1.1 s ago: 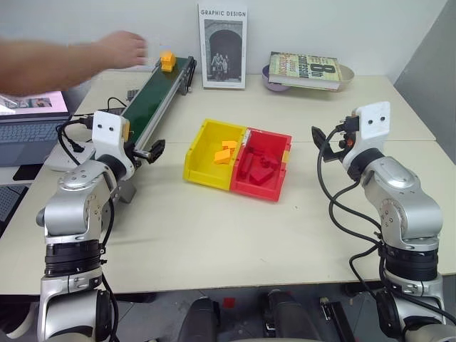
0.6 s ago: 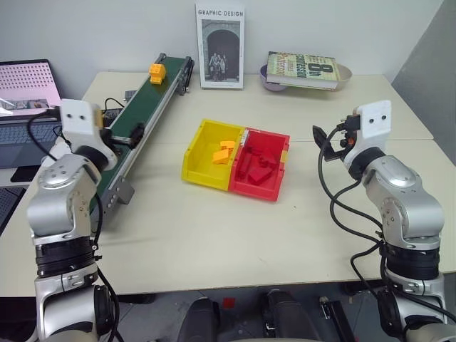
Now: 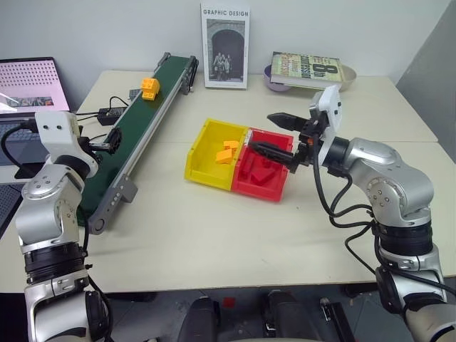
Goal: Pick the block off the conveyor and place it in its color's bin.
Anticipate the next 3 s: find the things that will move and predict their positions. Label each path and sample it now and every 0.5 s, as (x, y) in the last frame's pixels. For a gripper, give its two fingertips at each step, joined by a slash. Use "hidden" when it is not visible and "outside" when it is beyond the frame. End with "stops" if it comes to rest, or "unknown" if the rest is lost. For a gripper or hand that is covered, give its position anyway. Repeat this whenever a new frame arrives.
yellow-orange toy block: (150, 88) (136, 107) (122, 125) (108, 144) (142, 139) (176, 134) (197, 135)
left gripper: (63, 129)/(118, 128) (70, 133)/(120, 133) (79, 137)/(123, 138) (93, 140)/(125, 141) (133, 133)/(159, 138) (172, 125)/(194, 134) (196, 125)/(215, 135)
right gripper: (249, 145)/(267, 117) (243, 149)/(260, 120) (242, 151)/(258, 121) (242, 153)/(256, 123) (250, 160)/(268, 129) (259, 166)/(280, 135) (265, 167)/(287, 138)

